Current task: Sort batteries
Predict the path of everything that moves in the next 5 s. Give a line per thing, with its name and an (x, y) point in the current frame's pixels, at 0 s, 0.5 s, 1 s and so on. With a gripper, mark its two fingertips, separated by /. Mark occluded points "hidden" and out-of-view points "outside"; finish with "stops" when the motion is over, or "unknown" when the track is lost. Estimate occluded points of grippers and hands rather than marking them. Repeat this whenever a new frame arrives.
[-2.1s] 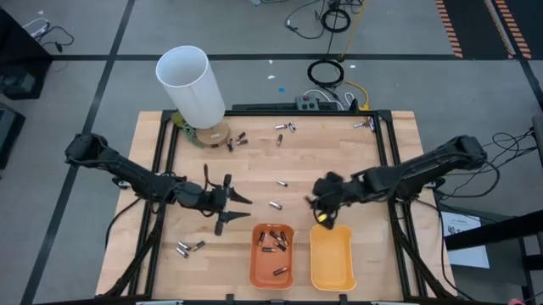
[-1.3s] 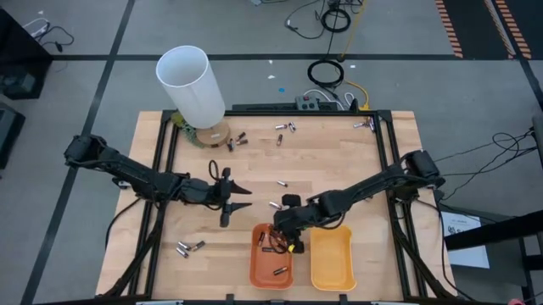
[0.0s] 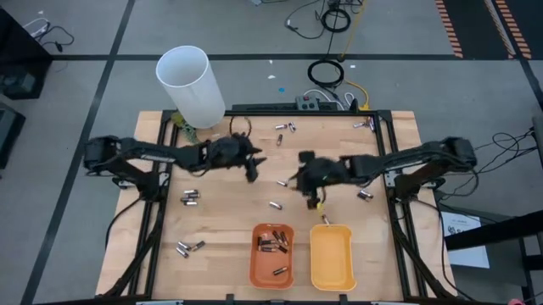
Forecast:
black and copper battery: (279, 140) (279, 140) (290, 139) (302, 139) (313, 136) (324, 128) (335, 120) (338, 119) hidden hidden hidden
robot's left gripper: (263, 149)/(267, 157) (274, 141)/(280, 146) (275, 136)/(281, 141) (272, 135)/(279, 140) (272, 135)/(278, 140) (279, 128)/(284, 136) (257, 136)/(262, 144) (262, 165)/(262, 175) (263, 169)/(262, 178) stops
robot's right gripper: (290, 187)/(289, 180) (300, 175)/(301, 168) (297, 173)/(298, 166) (298, 174)/(299, 167) (298, 176)/(298, 169) (299, 172)/(300, 165) (308, 159)/(311, 153) (325, 147)/(329, 142) (331, 122)/(334, 119) (332, 120)/(337, 116) (334, 125)/(341, 115)

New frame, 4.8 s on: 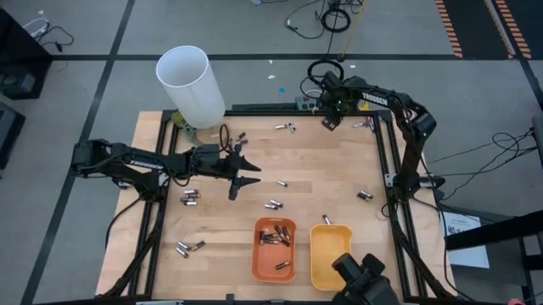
yellow tray: (333, 258) (333, 256) (333, 256) (333, 256) (333, 256) (332, 254) (332, 245) (331, 239) stops
silver battery: (327, 219) (327, 219) (327, 219) (327, 219) (327, 219) (326, 218) (328, 206) (338, 185) (347, 166) (355, 150) (362, 137)
robot's right gripper: (334, 122)/(341, 114) (332, 126)/(339, 117) (337, 128)/(345, 119) (334, 125)/(345, 119) (339, 131)/(350, 125) (337, 139)/(348, 133) (333, 117)/(345, 115) (331, 118)/(343, 117) (331, 120)/(343, 119) (331, 125)/(343, 124) (334, 133)/(344, 131)

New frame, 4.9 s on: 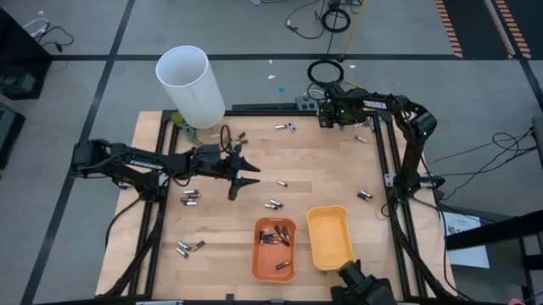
black and copper battery: (341, 125) hidden hidden hidden hidden hidden (271, 247) (271, 252) (271, 258) stops
silver battery: (361, 139) (367, 128) (367, 128) hidden (367, 128) (365, 131) (362, 136) (360, 141) (358, 147) (357, 150) hidden
robot's right gripper: (333, 132)/(344, 130) (338, 134)/(341, 133) (337, 126)/(338, 126) (307, 148)/(307, 147) (276, 214)/(276, 213) (274, 230)/(274, 227) (273, 232)/(273, 223) (298, 172)/(301, 164) (345, 147)/(351, 138) (356, 153)/(361, 143) (358, 157)/(361, 150)

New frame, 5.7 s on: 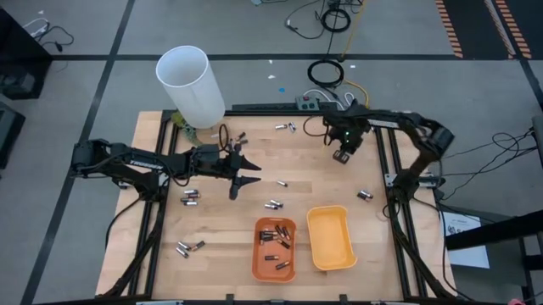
robot's left gripper: (262, 169)/(261, 179) (251, 165)/(253, 174) stops
robot's right gripper: (351, 153)/(351, 152) (330, 163)/(330, 162) (322, 200)/(322, 199) (328, 224)/(328, 223) (328, 228)/(329, 226) (327, 229)/(329, 223) (332, 196)/(334, 190) (362, 188)/(365, 183) (368, 192)/(372, 188) stops

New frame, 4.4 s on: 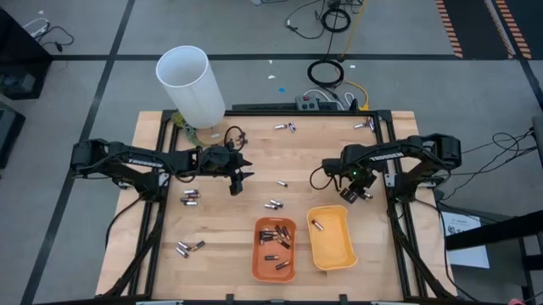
silver battery: (367, 194) (368, 195) (368, 196) (367, 196) hidden hidden hidden hidden hidden (319, 235) hidden
robot's left gripper: (253, 164)/(254, 173) (252, 164)/(254, 173) (252, 164)/(254, 173) (252, 164)/(254, 173) (253, 164)/(255, 173) (253, 164)/(255, 173) (253, 164)/(255, 173) (259, 170)/(260, 179) (258, 188)/(258, 197) (243, 209)/(244, 218) (210, 234)/(213, 243)
robot's right gripper: (365, 192)/(369, 188) (366, 194)/(370, 190) (364, 197)/(367, 193) (365, 193)/(366, 192) (357, 180)/(358, 179) (328, 166)/(329, 165) (313, 190)/(314, 188) (314, 223)/(314, 221) (319, 227)/(320, 224) (319, 230)/(321, 221) (305, 219)/(306, 209)

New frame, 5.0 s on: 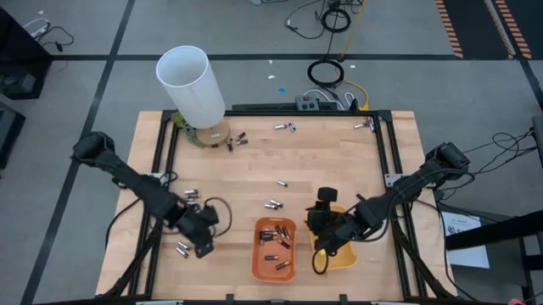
black and copper battery: hidden hidden hidden hidden hidden (257, 231) (267, 235) (274, 237) (276, 236) (275, 248) (274, 249)
robot's left gripper: (210, 234)/(213, 243) (200, 242)/(204, 251) (199, 242)/(202, 250) (201, 241)/(202, 245) (207, 236)/(208, 239) (241, 227)/(242, 229) (271, 235)/(271, 238) (273, 233)/(273, 236) (274, 231)/(273, 237) (271, 225)/(270, 232) (260, 215)/(259, 222)
robot's right gripper: (305, 219)/(306, 209) (302, 218)/(302, 208) (304, 217)/(304, 207) (298, 212)/(299, 202) (296, 203)/(295, 193) (296, 203)/(295, 193) (296, 203)/(295, 193) (297, 203)/(296, 193) (297, 203)/(296, 193) (296, 200)/(296, 190) (297, 172)/(301, 164)

